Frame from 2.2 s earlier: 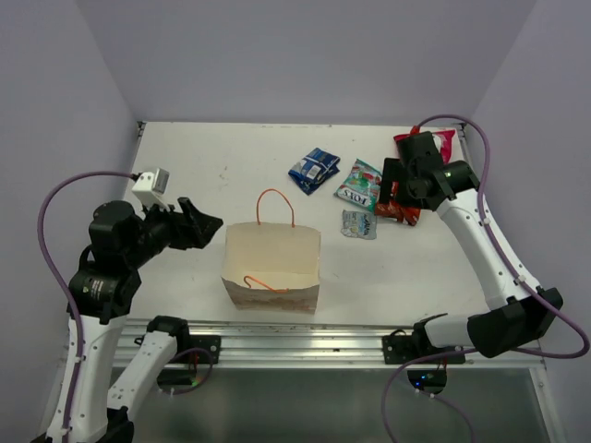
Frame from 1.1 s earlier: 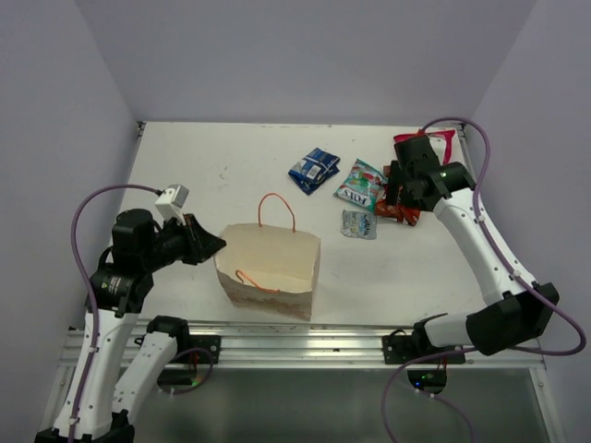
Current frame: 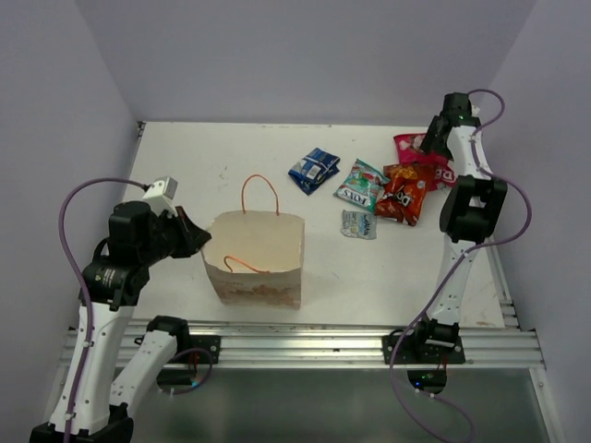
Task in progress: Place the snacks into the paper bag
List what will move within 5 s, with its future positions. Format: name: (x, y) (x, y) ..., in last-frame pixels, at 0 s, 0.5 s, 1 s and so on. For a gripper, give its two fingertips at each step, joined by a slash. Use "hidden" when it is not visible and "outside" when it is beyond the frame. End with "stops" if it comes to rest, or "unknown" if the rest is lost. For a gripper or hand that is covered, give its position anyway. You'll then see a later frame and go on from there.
paper bag with orange handles: (254, 258) (252, 264) (251, 262) (251, 260) (251, 260) (251, 264) (251, 271) (251, 269) stops
large pink snack bag: (426, 161) (427, 161) (438, 143) (375, 140) (300, 159) (273, 187) (252, 211) (270, 203) (289, 174) (260, 177) (261, 203)
red-orange Doritos bag: (403, 195) (403, 196) (403, 198) (408, 203) (412, 206) stops
robot's right gripper: (429, 154)/(457, 165) (433, 178)/(433, 179) (444, 138)/(445, 138) (365, 110)/(365, 110) (316, 120)/(316, 120) (277, 147)/(277, 147) (242, 176)/(242, 176) (258, 181)/(258, 181) (292, 138)/(292, 138) (251, 138)/(251, 138) (253, 189)/(253, 189)

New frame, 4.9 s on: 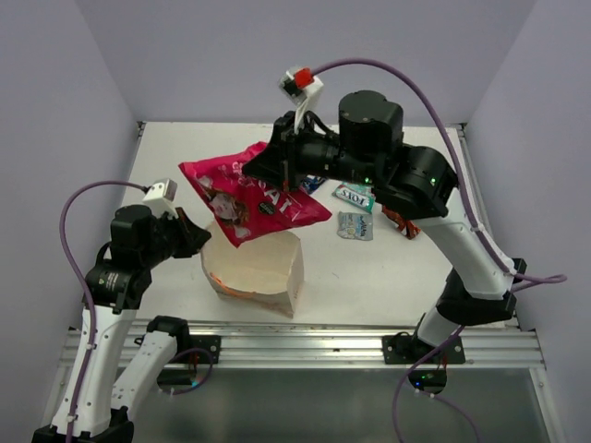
paper bag with orange handles: (252, 266) (252, 266) (252, 265) (253, 264) (253, 264) (253, 264) (252, 264) (252, 264) (252, 264) (252, 254) (252, 255)
large pink snack bag: (253, 195) (284, 228) (271, 255) (261, 267) (261, 267) (261, 267) (261, 267) (261, 267) (261, 268) (259, 255) hidden
red-orange Doritos bag: (412, 206) (412, 206) (412, 206) (412, 206) (411, 206) (409, 208) (399, 194) (273, 135) (229, 248) (256, 234) (257, 249)
robot's right gripper: (244, 168)/(244, 167) (274, 202)/(274, 202) (257, 232)/(257, 232) (255, 182)/(287, 156) (387, 185)/(421, 187) (390, 201)/(418, 205) (398, 190)/(398, 190) (277, 155)/(277, 155) (235, 272)/(235, 272) (262, 238)/(262, 238) (262, 258)/(262, 258)

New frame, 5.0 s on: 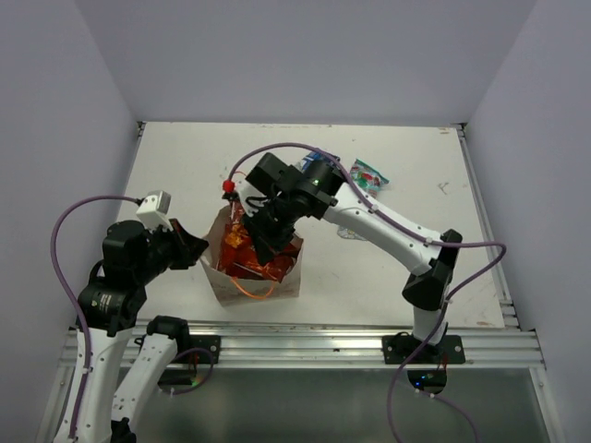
red-orange Doritos bag: (257, 250) (252, 254) (251, 250) (251, 249) (251, 249) (251, 249) (251, 252) (250, 259) (242, 268) stops
teal Fox's candy bag: (360, 185) hidden (360, 185) (359, 187) (358, 179) (343, 160) (263, 197) (249, 251) (245, 265) stops
robot's right gripper: (261, 262)/(262, 262) (238, 244)/(260, 219) (332, 157)/(366, 154) (350, 184)/(378, 184) (363, 195)/(367, 196) (350, 149)/(351, 149) (271, 216)/(271, 215) (262, 255)/(263, 254) (258, 267)/(259, 265) (272, 175)/(307, 152) (290, 165)/(319, 157)

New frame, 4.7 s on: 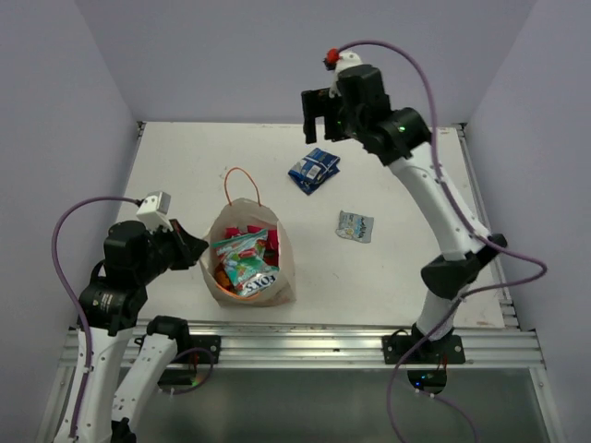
teal Fox's candy bag: (246, 264) (240, 266) (237, 266) (236, 266) (237, 267) (238, 270) stops
blue and white snack bag: (314, 171) (314, 171) (313, 173) (303, 145) (259, 180) (239, 247) (236, 263) stops
robot's right gripper: (304, 130)/(341, 122) (292, 173)/(320, 166) (302, 179)/(325, 173) (319, 170)/(319, 170) (288, 173)/(288, 172) (256, 259)/(257, 258) (243, 262)/(243, 261) (230, 248)/(257, 219) (331, 222)/(365, 215) (331, 235)/(361, 232) (334, 231)/(362, 230)

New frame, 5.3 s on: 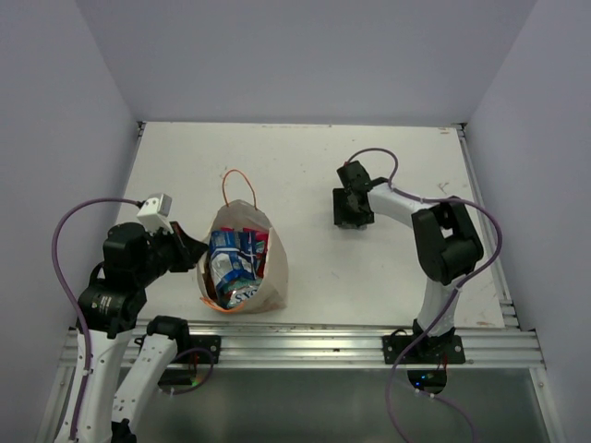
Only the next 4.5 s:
paper bag with orange handles: (243, 258) (243, 258) (243, 258) (243, 258) (242, 260) (243, 260) (253, 257) (272, 254) (293, 255) (294, 255)
large pink snack bag: (244, 253) (244, 253) (244, 253) hidden (244, 253) (248, 253) (262, 249) (281, 244) (296, 246) (296, 246)
teal Fox's candy bag: (237, 275) (237, 275) (237, 275) (237, 275) (237, 277) (241, 277) (254, 270) (278, 263) (305, 269) (306, 269)
blue and white snack bag: (234, 260) (234, 260) (234, 260) (234, 261) (234, 263) (236, 264) (246, 260) (265, 257) (289, 262) (290, 261)
small silver-blue snack packet: (352, 219) (324, 203) (262, 176) (228, 252) (249, 253) (256, 253) (273, 251) (295, 251) (315, 255) (316, 255)
robot's left gripper: (206, 244)/(206, 244) (206, 244)/(206, 244) (207, 242)/(207, 242) (206, 244)/(206, 244) (205, 246)/(205, 246) (205, 249)/(205, 249) (202, 236)/(202, 236) (221, 247)/(221, 247) (217, 234)/(231, 239) (180, 216)/(209, 218)
robot's right gripper: (339, 226)/(358, 225) (345, 223)/(346, 223) (265, 195)/(265, 194) (240, 270)/(247, 261) (239, 242)/(260, 222) (278, 255)/(279, 255) (293, 222)/(294, 222) (322, 239)/(322, 239) (332, 234)/(332, 234) (321, 201)/(362, 190)

